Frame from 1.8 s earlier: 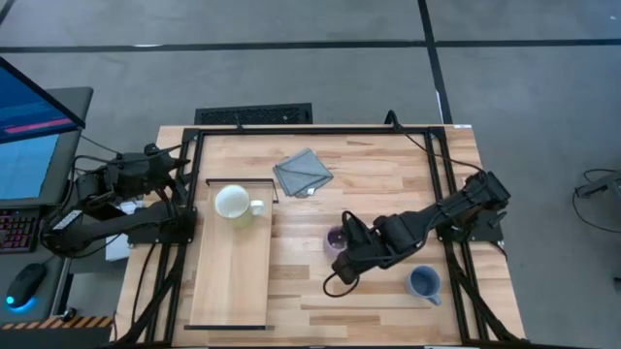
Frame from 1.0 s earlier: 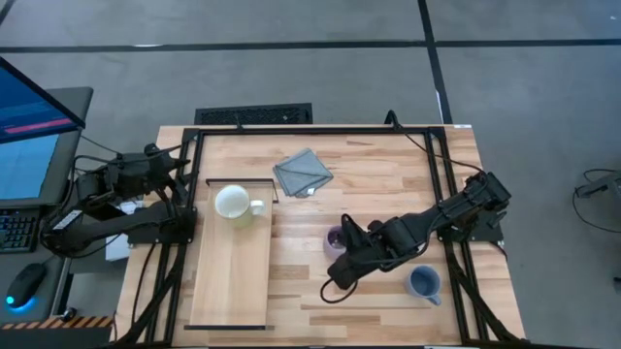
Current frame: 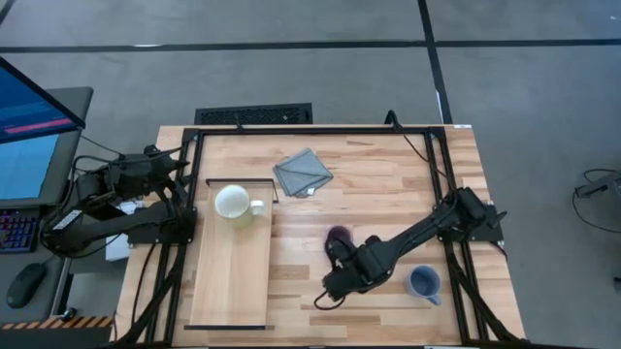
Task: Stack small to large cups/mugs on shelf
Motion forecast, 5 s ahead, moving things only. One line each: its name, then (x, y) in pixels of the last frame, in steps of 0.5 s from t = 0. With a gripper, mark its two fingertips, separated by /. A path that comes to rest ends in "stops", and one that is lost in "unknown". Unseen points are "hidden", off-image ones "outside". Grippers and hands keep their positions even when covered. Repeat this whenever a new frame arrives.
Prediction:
purple mug: (339, 245) (339, 245) (339, 245) (339, 245) (339, 245) (336, 245) (335, 245) (333, 244) (319, 234) (305, 231) (291, 240)
robot's right gripper: (342, 270)/(355, 258) (344, 265)/(357, 254) (344, 263)/(358, 253) (346, 263)/(360, 253) (346, 260)/(358, 251) (349, 256)/(352, 253) (349, 255)/(351, 253) (349, 254)/(351, 251) (337, 240)/(339, 236) (327, 235)/(328, 231) (315, 240)/(316, 235)

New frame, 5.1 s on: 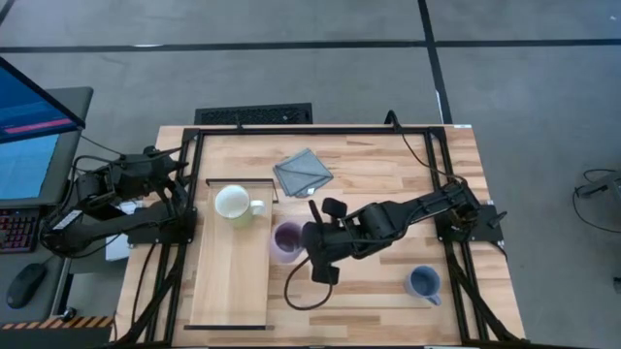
purple mug: (288, 242) (277, 240) (266, 238) (258, 241) (249, 247) (242, 249) (238, 250) stops
robot's right gripper: (311, 242)/(312, 237) (300, 240)/(300, 235) (290, 237)/(291, 232) (282, 241)/(283, 236) (271, 246)/(271, 241) (264, 248)/(263, 243) (259, 247)/(259, 242) (255, 249)/(255, 244) stops

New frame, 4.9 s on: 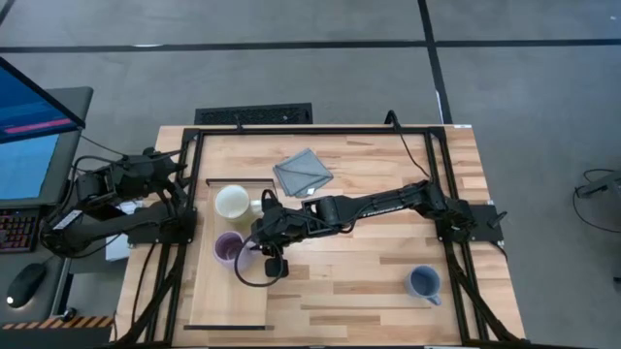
robot's right gripper: (251, 249)/(251, 243) (251, 249)/(251, 243) (251, 250)/(251, 243) (252, 255)/(251, 241) (253, 260)/(252, 240) (257, 265)/(254, 243) (265, 260)/(263, 239) (284, 257)/(284, 236) (309, 245)/(310, 224) (332, 246)/(331, 222) (351, 249)/(354, 224)

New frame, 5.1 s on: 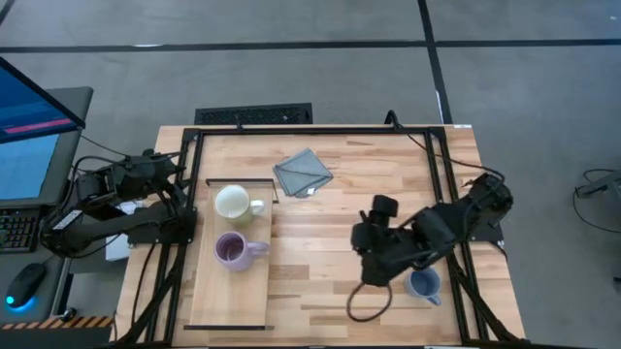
robot's right gripper: (356, 249)/(360, 224) (385, 255)/(395, 234) (401, 273)/(413, 254) (421, 287)/(436, 272) (434, 304)/(449, 289) (430, 310)/(444, 297) (428, 306)/(442, 293) (425, 306)/(440, 294) (424, 305)/(439, 293) (423, 304)/(438, 293) (430, 305)/(444, 294)

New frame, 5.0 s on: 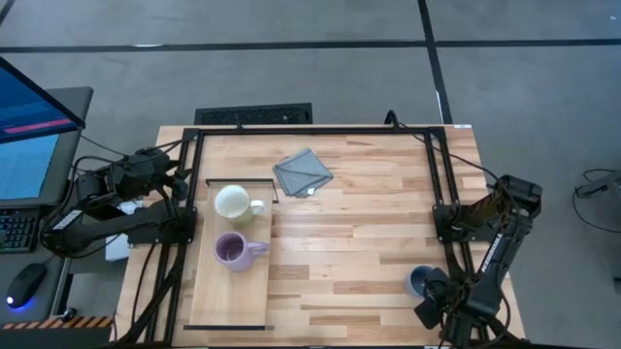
blue mug: (423, 283) (423, 283) (425, 282) (413, 278) (390, 266) (362, 252) (336, 240) (316, 243) (301, 258) (295, 271) (294, 278)
robot's right gripper: (430, 305)/(444, 294) (430, 301)/(438, 294) (433, 298)/(436, 295) (424, 293)/(427, 290) (401, 279)/(403, 276) (371, 263)/(373, 260) (352, 247)/(353, 244) (334, 247)/(334, 243) (318, 260)/(318, 256) (313, 279)/(313, 274) (312, 280)/(311, 276)

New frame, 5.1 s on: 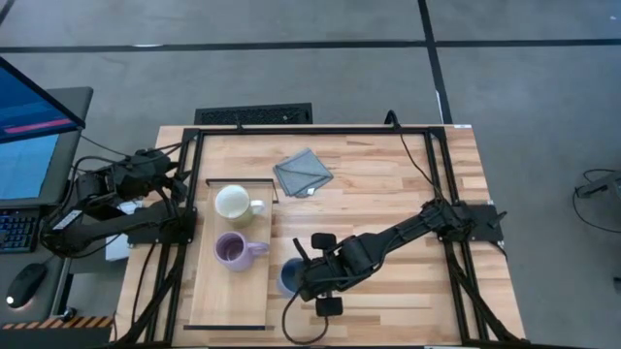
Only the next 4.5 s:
blue mug: (295, 277) (301, 279) (308, 270) (307, 229) (307, 188) (305, 155) (295, 154) (286, 153) (281, 160) (275, 166)
robot's right gripper: (315, 279)/(315, 275) (318, 282)/(317, 277) (325, 271)/(325, 267) (323, 244)/(323, 240) (320, 210)/(321, 206) (325, 169)/(326, 166) (308, 153)/(309, 150) (303, 153)/(303, 150) (297, 168)/(297, 165) (289, 171)/(289, 168)

